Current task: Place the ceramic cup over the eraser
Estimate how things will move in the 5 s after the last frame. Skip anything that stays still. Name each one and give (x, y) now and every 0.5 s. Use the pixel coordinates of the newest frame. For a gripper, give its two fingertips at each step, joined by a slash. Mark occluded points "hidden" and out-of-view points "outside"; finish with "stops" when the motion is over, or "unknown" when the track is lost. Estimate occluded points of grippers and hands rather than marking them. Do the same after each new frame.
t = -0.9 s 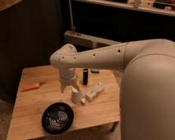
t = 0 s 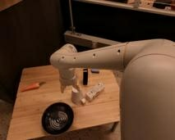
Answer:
robot's right gripper: (63, 91)/(79, 90) (63, 91)/(79, 90) (63, 91)/(79, 90) (63, 91)/(80, 89) (68, 88)/(84, 88) (69, 86)/(85, 88) (69, 86)/(85, 88) (68, 86)/(84, 87) (69, 88)/(84, 90) (69, 89)/(83, 90) (69, 90)/(81, 90)

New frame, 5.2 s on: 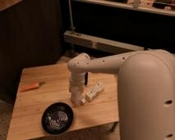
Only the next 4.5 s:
white ceramic cup: (77, 96) (75, 94) (73, 82) (72, 71) (83, 67) (87, 64) (88, 64) (86, 64) (85, 66) (86, 71)
robot's right gripper: (71, 91)/(80, 91) (73, 89)/(76, 89) (72, 78)/(76, 78) (71, 67)/(75, 67) (82, 63)/(85, 63) (87, 61)/(91, 61) (87, 60)/(91, 61) (84, 61)/(89, 61) (79, 62)/(94, 63) (79, 65)/(96, 68)

